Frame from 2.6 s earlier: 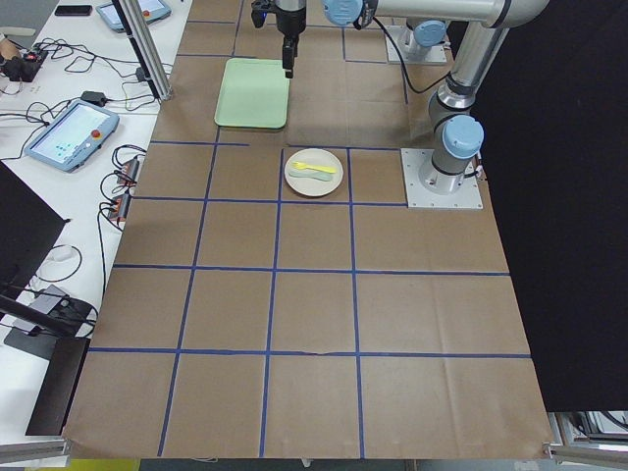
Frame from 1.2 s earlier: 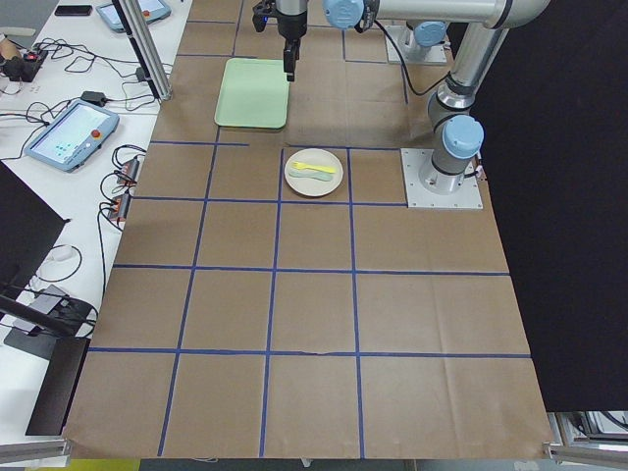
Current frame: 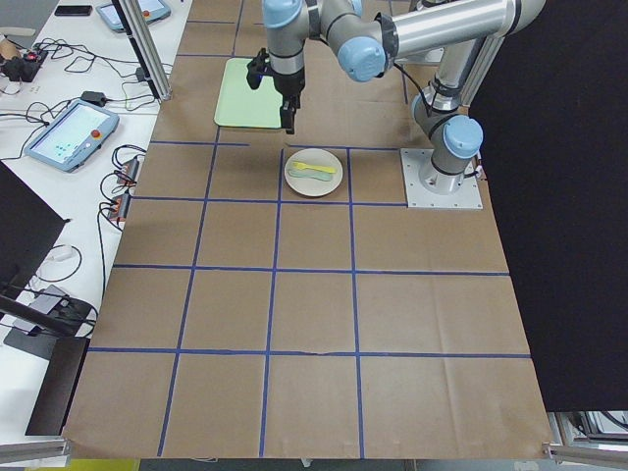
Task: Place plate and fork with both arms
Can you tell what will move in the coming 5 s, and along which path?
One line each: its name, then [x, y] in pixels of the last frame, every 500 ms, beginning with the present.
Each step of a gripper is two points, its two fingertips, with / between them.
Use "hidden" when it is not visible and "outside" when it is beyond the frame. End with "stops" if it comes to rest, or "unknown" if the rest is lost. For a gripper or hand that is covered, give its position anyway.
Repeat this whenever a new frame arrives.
white round plate: [314, 172] [314, 172] [314, 172] [314, 172] [314, 172] [314, 172] [314, 171] [313, 167] [311, 163] [300, 143] [285, 118]
yellow plastic fork: [314, 168] [314, 168] [314, 168] [314, 168] [314, 168] [314, 168] [314, 167] [312, 163] [310, 159] [299, 139] [285, 114]
pale green spoon: [311, 176] [311, 176] [311, 176] [311, 176] [311, 176] [311, 176] [311, 175] [310, 170] [308, 166] [297, 146] [283, 120]
robot's left gripper: [291, 133]/[296, 110] [281, 188]/[286, 164] [290, 203]/[295, 179] [298, 203]/[305, 180] [305, 201]/[311, 181] [307, 197]/[309, 189] [307, 195]/[309, 191] [308, 199]/[308, 198] [307, 189]/[307, 188] [304, 169]/[304, 168] [287, 140]/[287, 139]

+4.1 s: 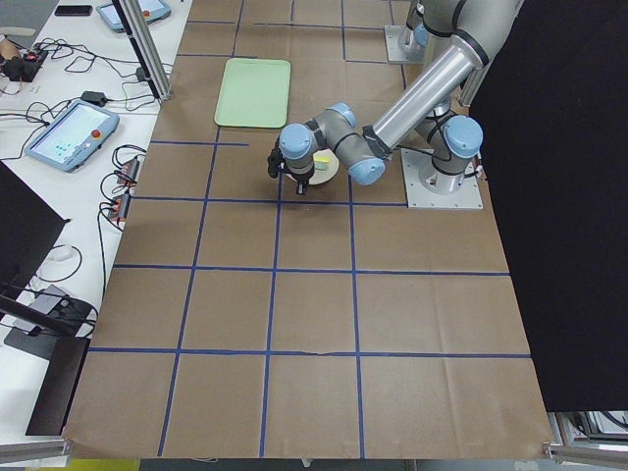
white round plate: [311, 162] [296, 137] [281, 114] [265, 100] [251, 89] stops
yellow plastic fork: [310, 158] [296, 133] [283, 110] hidden hidden hidden hidden hidden hidden [251, 89] [251, 89]
pale green spoon: [308, 165] [294, 140] [281, 117] hidden hidden hidden hidden hidden hidden [250, 95] [250, 95]
robot's left gripper: [307, 185]/[307, 184] [302, 163]/[302, 162] [281, 134]/[281, 132] [256, 114]/[256, 113] [252, 107]/[252, 106] [251, 107]/[251, 106] [251, 108]/[251, 107] [250, 112]/[251, 102] [253, 107]/[255, 85] [270, 83]/[273, 63] [296, 65]/[300, 46]

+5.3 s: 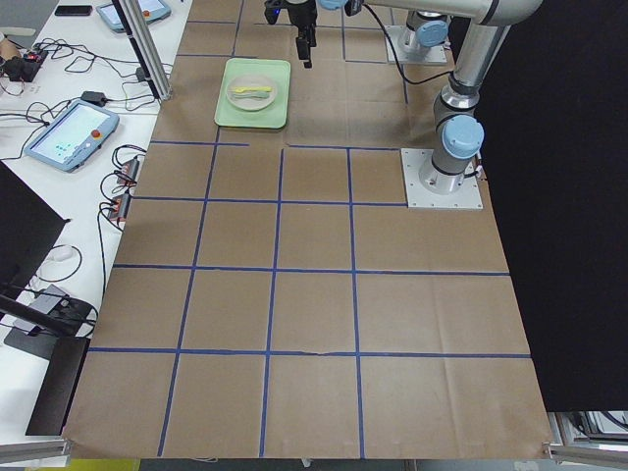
robot's left gripper: [309, 68]/[313, 48] [299, 74]/[304, 54] stops
robot's right gripper: outside [266, 14]/[270, 0] [255, 41]/[259, 27] [250, 64]/[255, 49] [250, 75]/[253, 64] [253, 81]/[256, 73] [253, 87]/[255, 78] [253, 89]/[255, 81] stops

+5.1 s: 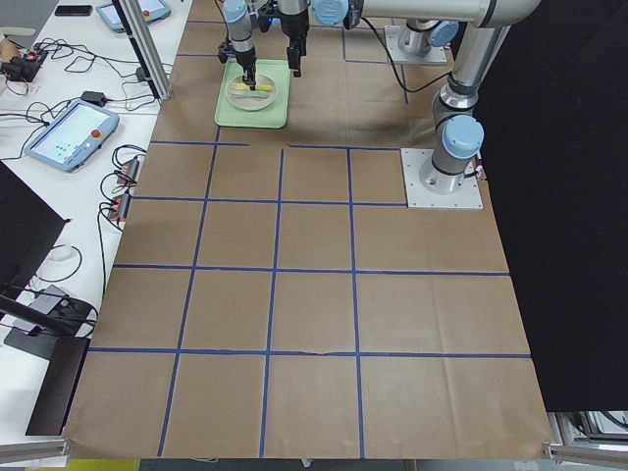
yellow plastic fork: [251, 87] [251, 86] [251, 75] [251, 63] [252, 56] [253, 50] [256, 58] [256, 65] stops
robot's right gripper: [254, 90]/[255, 85] [255, 88]/[255, 87] [253, 85]/[253, 84] [255, 68]/[255, 67] [254, 56]/[255, 55] [256, 54]/[257, 53] [259, 61]/[260, 60] [259, 70]/[259, 69] [257, 71]/[258, 66] [255, 65]/[258, 53] [263, 36]/[265, 23]

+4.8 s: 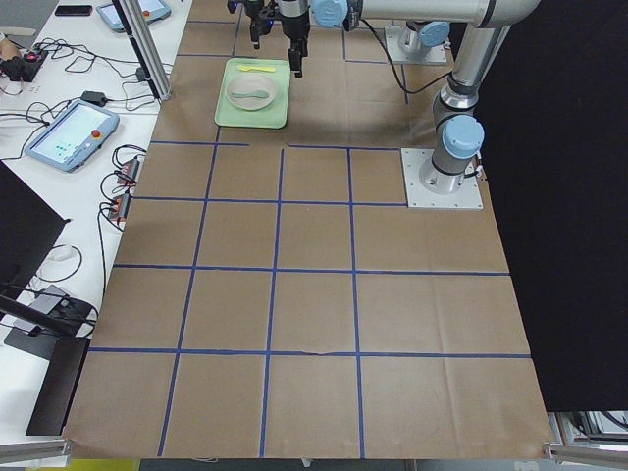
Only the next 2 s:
robot's right gripper: [258, 49]/[261, 37] [270, 16]/[272, 2] outside outside outside

